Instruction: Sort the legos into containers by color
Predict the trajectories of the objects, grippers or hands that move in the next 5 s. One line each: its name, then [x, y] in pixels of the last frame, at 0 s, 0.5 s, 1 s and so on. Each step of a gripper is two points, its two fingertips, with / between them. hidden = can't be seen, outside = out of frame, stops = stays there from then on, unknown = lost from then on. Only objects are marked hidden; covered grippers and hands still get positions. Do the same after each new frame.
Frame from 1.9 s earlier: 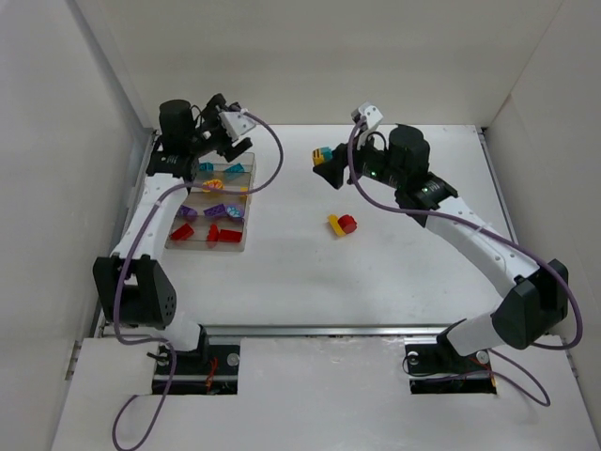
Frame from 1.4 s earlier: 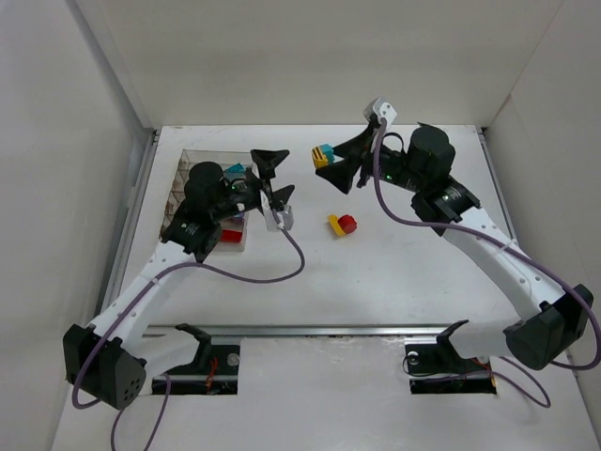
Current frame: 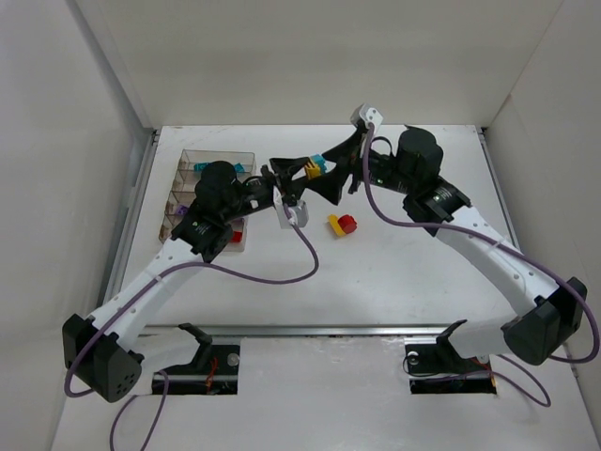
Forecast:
yellow lego with black stripes: [312, 169] [302, 152] [310, 173] [290, 166] [270, 159] [257, 155] hidden [227, 182] [227, 182] [227, 182] hidden
teal flower-shaped lego: [318, 163] [312, 152] [321, 177] [327, 168] [332, 158] [333, 154] [329, 159] [326, 160] [318, 159] [307, 165] [302, 170]
robot's left gripper: [310, 160]/[313, 173] [303, 149]/[307, 163] [313, 173]/[314, 186] [313, 170]/[314, 183] [288, 163]/[292, 175] [219, 165]/[227, 172] [206, 175]/[212, 183] [205, 168]/[217, 186] [253, 132]/[261, 164] [298, 156]/[301, 188] [303, 163]/[304, 179]
robot's right gripper: [305, 181]/[320, 156] [326, 176]/[343, 144] [321, 187]/[328, 156] [318, 184]/[319, 171] [325, 169]/[331, 158] [328, 163]/[336, 154] [325, 168]/[332, 158] [322, 169]/[329, 160] [316, 163]/[323, 153] [301, 174]/[307, 163] [296, 178]/[301, 167]

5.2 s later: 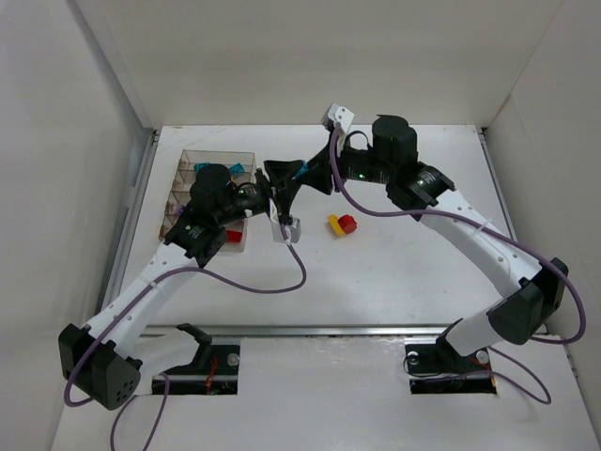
teal flower-shaped lego: [301, 170] [286, 168] hidden hidden [233, 165] [233, 165] hidden hidden hidden hidden [232, 163]
flat yellow lego: [335, 225] [335, 225] [335, 225] [335, 225] [335, 225] [335, 225] [335, 225] [332, 227] [328, 227] [319, 199] [312, 176]
robot's left gripper: [303, 165]/[304, 178] [290, 162]/[293, 175] [231, 157]/[240, 161] [221, 151]/[233, 153] [219, 152]/[234, 157] [242, 131]/[257, 141] [238, 146]/[253, 156] [233, 143]/[249, 154] [236, 148]/[250, 160] [281, 149]/[289, 179] [306, 148]/[309, 175]
robot's right gripper: [296, 178]/[301, 168] [297, 169]/[321, 148] [329, 149]/[360, 142] [329, 152]/[359, 145] [330, 154]/[360, 146] [339, 227]/[358, 205] [353, 244]/[349, 214] [347, 239]/[341, 216] [338, 235]/[336, 225] [324, 188]/[325, 174] [316, 191]/[316, 176]

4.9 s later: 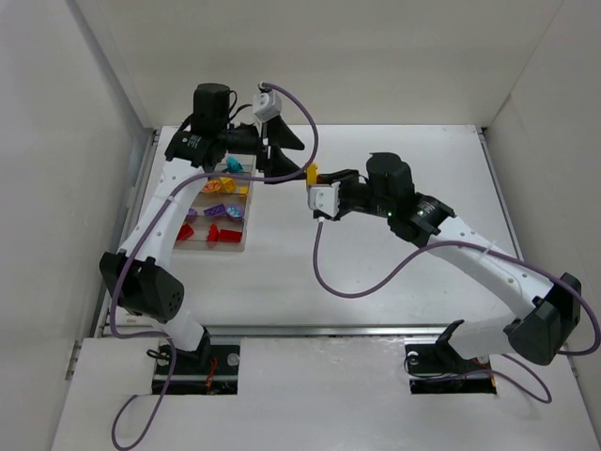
flat yellow lego: [312, 176] [310, 178] [304, 186] [268, 213] [261, 220] [262, 220] [262, 220] [270, 199] hidden hidden [209, 183]
robot's left gripper: [306, 147]/[308, 175] [315, 160]/[317, 173] [307, 170]/[308, 171] [293, 184]/[294, 186] [262, 188]/[270, 218] [259, 199]/[281, 220] [260, 212]/[277, 224] [274, 206]/[281, 211] [215, 152]/[225, 155] [203, 167]/[216, 173] [175, 173]/[197, 177]
robot's right gripper: [316, 190]/[317, 176] [316, 190]/[316, 176] [319, 195]/[320, 181] [322, 187]/[324, 173] [322, 195]/[324, 181] [327, 194]/[330, 181] [326, 195]/[329, 181] stops

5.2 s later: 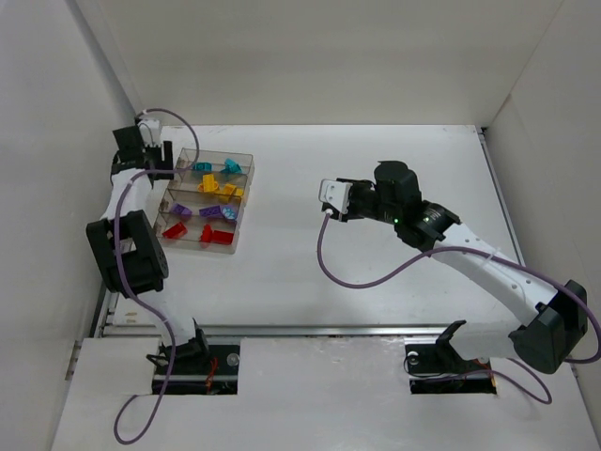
rounded red lego: hidden hidden hidden hidden [310, 125] [307, 126] [301, 129] [301, 133] [289, 144] [247, 184] hidden
robot's left gripper: [145, 170]/[169, 171] [155, 196]/[170, 195] [167, 203]/[171, 203] [167, 206]/[178, 204] [163, 145]/[184, 151] [250, 110]/[270, 144] [289, 117]/[306, 153] [294, 126]/[302, 143] [288, 135]/[296, 152] [235, 194]/[247, 203] [201, 224]/[213, 231]
robot's right gripper: [328, 199]/[331, 186] [328, 201]/[331, 187] [325, 203]/[327, 190] [321, 202]/[323, 188] [305, 155]/[311, 141] [295, 124]/[304, 112] [289, 128]/[297, 116] [288, 134]/[296, 123] [281, 151]/[303, 122] [310, 134]/[343, 117] [315, 138]/[348, 121]

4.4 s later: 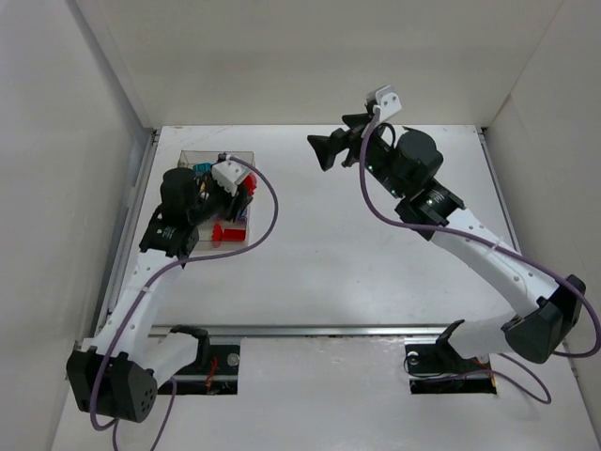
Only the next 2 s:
rounded red lego: [247, 184] hidden hidden hidden [201, 234]
robot's left gripper: [240, 186]/[251, 196] [202, 222]/[214, 230] [192, 221]/[212, 232] [172, 200]/[200, 206] [60, 211]/[97, 184]
robot's right gripper: [309, 134]/[341, 116] [315, 138]/[348, 121] [318, 140]/[352, 122] [356, 122]/[397, 113] [507, 123]/[545, 148]

